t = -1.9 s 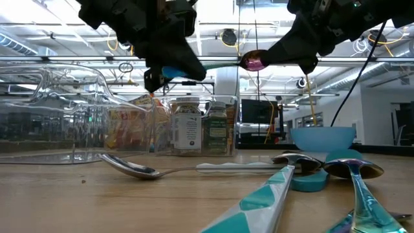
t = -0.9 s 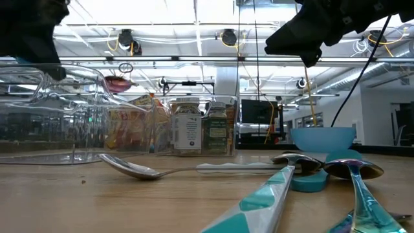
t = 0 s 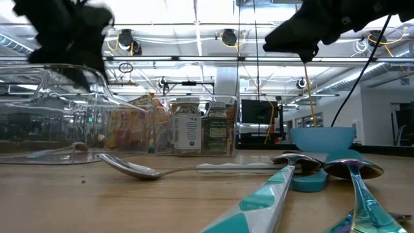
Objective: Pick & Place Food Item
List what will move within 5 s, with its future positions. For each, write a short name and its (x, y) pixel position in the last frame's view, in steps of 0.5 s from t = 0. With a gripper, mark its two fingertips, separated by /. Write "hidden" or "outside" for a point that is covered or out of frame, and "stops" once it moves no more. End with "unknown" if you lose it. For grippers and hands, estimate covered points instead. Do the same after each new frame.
dark metal spoon: hidden hidden hidden hidden hidden (271, 13) (270, 21) (270, 21) (245, 36) (141, 49) (88, 84)
robot's left gripper: (93, 92)/(108, 86) (157, 22)/outside (160, 32)/(165, 8) (161, 43)/(167, 22) (177, 29)/(183, 7) outside outside outside outside outside (99, 46)/(100, 46)
robot's right gripper: (265, 38)/(264, 46) (283, 48)/(273, 63) (306, 145)/(291, 145) (296, 157)/(290, 155) (266, 77)/(266, 77) outside outside outside outside outside outside

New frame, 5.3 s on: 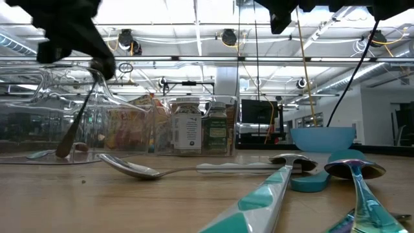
dark metal spoon: (85, 107) (47, 153) (49, 153) stops
teal plastic spoon: (327, 171) (327, 171) (327, 171) (327, 171) (327, 171) (327, 171) (323, 165) (265, 84) (216, 58) (204, 70) (204, 73)
iridescent spoon: (365, 195) (365, 195) (365, 195) (365, 195) (365, 195) (365, 195) (381, 196) (386, 197) stops
large purple iridescent spoon: (359, 224) (359, 224) (359, 224) (359, 224) (359, 224) (359, 224) (352, 223) (351, 223) (351, 223) (354, 223) (354, 223)
robot's left gripper: (108, 61)/(108, 60) (117, 88)/(121, 84) (115, 94)/(126, 85) (118, 91)/(130, 81) (121, 89)/(133, 78) (122, 88)/(134, 78) (122, 88)/(134, 78) (127, 84)/(139, 72) (176, 37)/(179, 12) (224, 63)/(229, 34) (231, 72)/(236, 54)
robot's right gripper: outside outside outside (304, 68)/(299, 85) (342, 118)/(340, 137) (348, 137)/(346, 155) (346, 145)/(346, 146) (292, 76)/(292, 76) (256, 50)/(256, 50) (246, 56)/(246, 56) (245, 55)/(245, 55)

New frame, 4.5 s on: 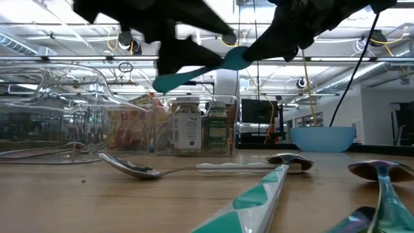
teal plastic spoon: (204, 70) (204, 73) (204, 76) (215, 80) (227, 82) (213, 76) (210, 84) (180, 48) (132, 61) (108, 94) (97, 121)
robot's left gripper: (224, 63)/(229, 34) (231, 72)/(236, 54) (236, 69)/(236, 69) (228, 80)/(231, 74) (226, 84)/(232, 70) (226, 82)/(232, 65) (227, 79)/(228, 76) (213, 27)/(214, 25) (137, 46)/(137, 44) (118, 95)/(119, 92) (118, 99)/(121, 93)
robot's right gripper: (246, 56)/(246, 56) (245, 55)/(245, 55) (245, 54)/(245, 55) (248, 58)/(248, 58) (256, 62)/(256, 62) (250, 60)/(250, 60) (248, 56)/(248, 56) (262, 37)/(261, 46) (272, 24)/(270, 35) (268, 20)/(266, 32) (268, 21)/(266, 32)

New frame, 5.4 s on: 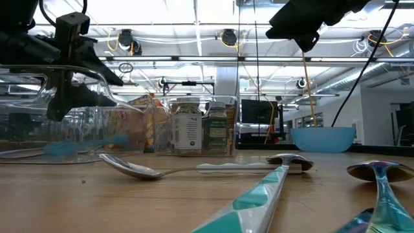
teal plastic spoon: (87, 145) (78, 152) stops
spoon with teal patterned handle: (262, 193) (262, 193) (262, 193) (258, 191) (231, 178) (233, 168) (209, 48) (207, 49) (207, 50) (184, 39) (151, 26)
robot's left gripper: (117, 103)/(123, 83) (134, 49)/(134, 22) (140, 38)/(138, 12) (140, 38)/(138, 12) (139, 43)/(139, 18) (139, 43)/(139, 18) (139, 42)/(139, 16) (152, 43)/(151, 12) (170, 51)/(173, 24) (174, 39)/(174, 35) outside
robot's right gripper: (268, 21)/(266, 32) (266, 31)/(265, 42) outside (310, 133)/(271, 139) (295, 176)/(278, 173) (279, 170)/(277, 169) (229, 49)/(229, 49) (223, 57)/(223, 57) (222, 57)/(222, 57) (225, 62)/(225, 62) (222, 47)/(223, 47)

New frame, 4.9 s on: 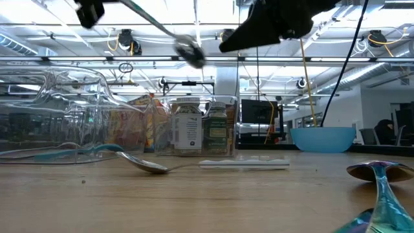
small iridescent spoon: (43, 151) (43, 151) (43, 151) (47, 151) (51, 151) stops
teal plastic spoon: (80, 152) (80, 152) (80, 152) (86, 152) (93, 152) stops
spoon with teal patterned handle: (157, 25) (109, 30) (79, 83) (75, 111) (71, 139) (72, 147) stops
iridescent spoon: (386, 197) (386, 197) (386, 197) (386, 197) (386, 197) (386, 197) (386, 197) (356, 199) (293, 199) (270, 171) (267, 136)
large purple iridescent spoon: (358, 223) (358, 223) (358, 223) (358, 223) (358, 223) (358, 223) (358, 223) (287, 220) (136, 211) (88, 200) (79, 197)
robot's left gripper: outside outside (75, 34)/(71, 33) (88, 58)/(83, 58) (97, 65)/(80, 62) (111, 42)/(94, 30) (114, 43)/(99, 24) (128, 42)/(120, 25) (132, 38)/(126, 15) stops
robot's right gripper: (223, 48)/(224, 48) (222, 49)/(223, 49) (222, 47)/(222, 48) (221, 47)/(222, 48) (221, 46)/(221, 47) (221, 45)/(222, 48) outside/(235, 26) outside/(285, 126) (264, 196)/(228, 177) (188, 109)/(185, 109) (248, 152)/(238, 147)

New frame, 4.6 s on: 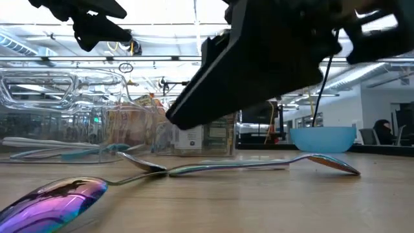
iridescent spoon: (265, 165) (268, 129) (271, 93) (258, 66) (234, 44) (216, 31) (182, 22) (126, 2) hidden (109, 31) (107, 88)
robot's left gripper: (132, 37)/(126, 15) (132, 37)/(126, 14) (142, 42)/(141, 21) (172, 16)/outside (190, 29)/(192, 0) (192, 19)/(192, 16) outside outside outside outside (91, 78)/(91, 78)
robot's right gripper: (182, 100)/(178, 104) (259, 163)/(248, 158) (277, 159)/(276, 158) (236, 36)/(236, 36) (219, 35)/(220, 35) (217, 32)/(217, 32) outside outside stops

